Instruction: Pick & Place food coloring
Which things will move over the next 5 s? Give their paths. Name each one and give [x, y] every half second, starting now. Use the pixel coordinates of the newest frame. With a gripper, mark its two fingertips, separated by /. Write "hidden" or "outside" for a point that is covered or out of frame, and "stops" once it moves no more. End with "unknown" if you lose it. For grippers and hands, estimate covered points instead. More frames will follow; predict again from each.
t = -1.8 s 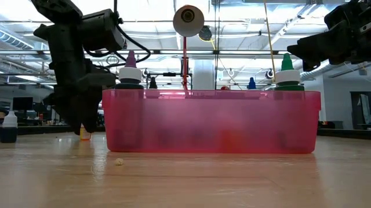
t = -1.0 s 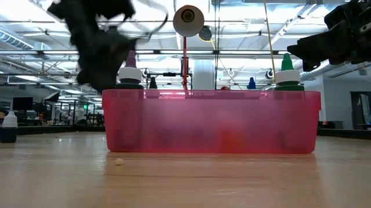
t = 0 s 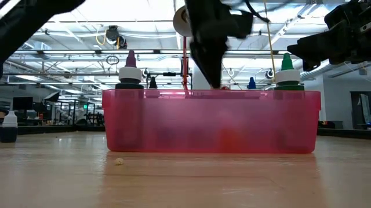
robot's left gripper: [219, 86]/[220, 86] [242, 117]/[244, 118] [245, 135]/[247, 136] [235, 113]/[244, 112] [165, 39]/[169, 30] [51, 45]/[58, 40] [23, 111]/[35, 112] [14, 128]/[27, 129] [5, 139]/[19, 141] [7, 140]/[12, 141] [106, 55]/[108, 51]

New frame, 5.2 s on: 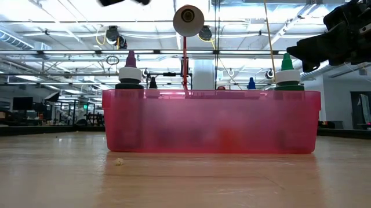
robot's left gripper: [147, 3]/outside [171, 91]/[173, 90] [168, 123]/[170, 123] [166, 127]/[169, 127] [167, 132]/[169, 132] [165, 127]/[175, 129] [162, 25]/[170, 2] outside [109, 34]/[95, 12] [92, 42]/[78, 23] [96, 58]/[83, 44]

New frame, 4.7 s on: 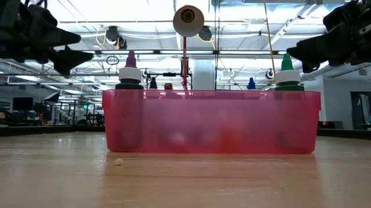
robot's left gripper: [95, 54]/[83, 38] [97, 59]/[84, 45] stops

